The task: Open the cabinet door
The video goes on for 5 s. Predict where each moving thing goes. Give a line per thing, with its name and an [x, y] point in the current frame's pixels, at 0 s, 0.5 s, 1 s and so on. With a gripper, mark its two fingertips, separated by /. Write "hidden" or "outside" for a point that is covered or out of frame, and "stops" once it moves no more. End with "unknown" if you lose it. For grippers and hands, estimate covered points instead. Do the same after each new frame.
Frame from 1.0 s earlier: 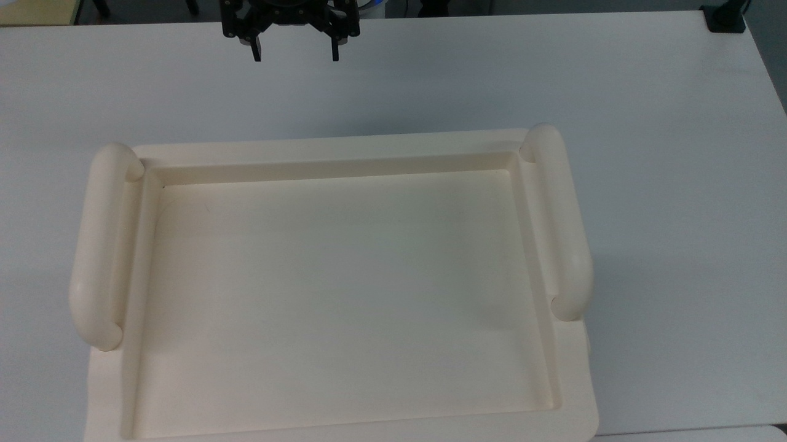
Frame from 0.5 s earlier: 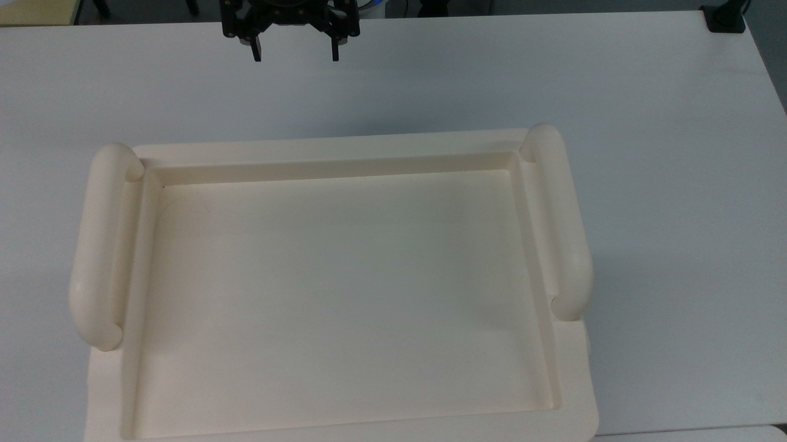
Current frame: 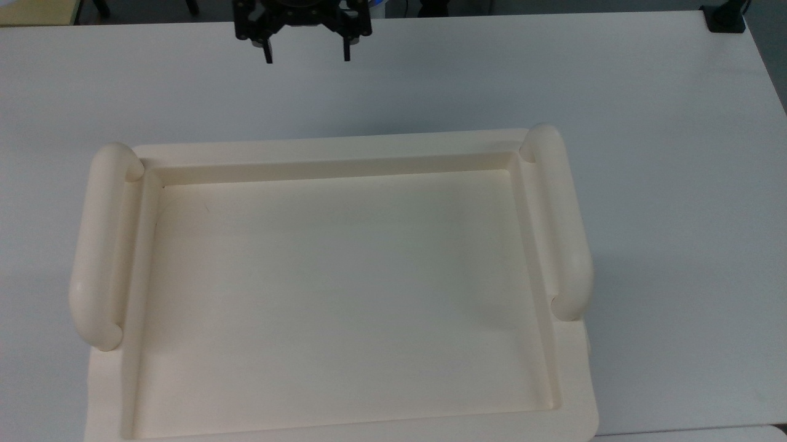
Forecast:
cream cabinet door: hidden hidden hidden hidden hidden hidden [338, 176] [314, 145] [290, 128] [270, 120] [249, 116]
gripper: [275, 60]/[345, 59] [340, 109]/[411, 104] [379, 151]/[459, 149] [405, 180]/[487, 178] [430, 189]/[478, 188] [444, 181]/[459, 181] [425, 136]/[442, 136] [355, 40]/[419, 41] outside [348, 17]/[431, 17] [279, 32]/[360, 37]

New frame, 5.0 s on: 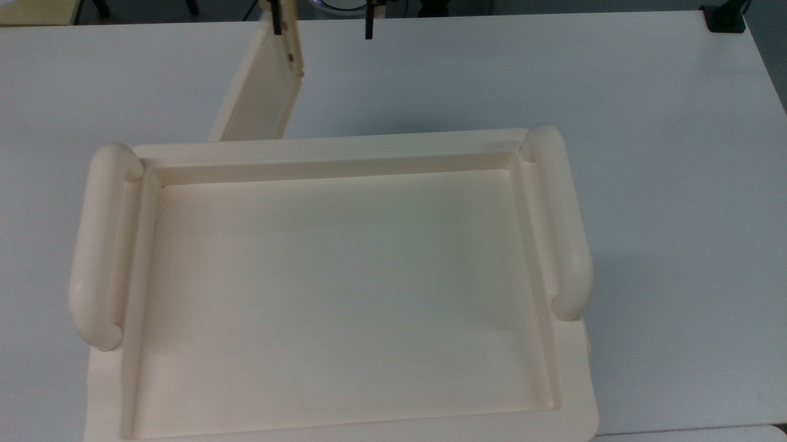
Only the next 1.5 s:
cream cabinet door: [255, 117] [204, 116] [184, 120] [192, 118]
gripper: [283, 31]/[364, 36] [280, 41]/[358, 45] [286, 58]/[356, 63] [278, 65]/[346, 70]

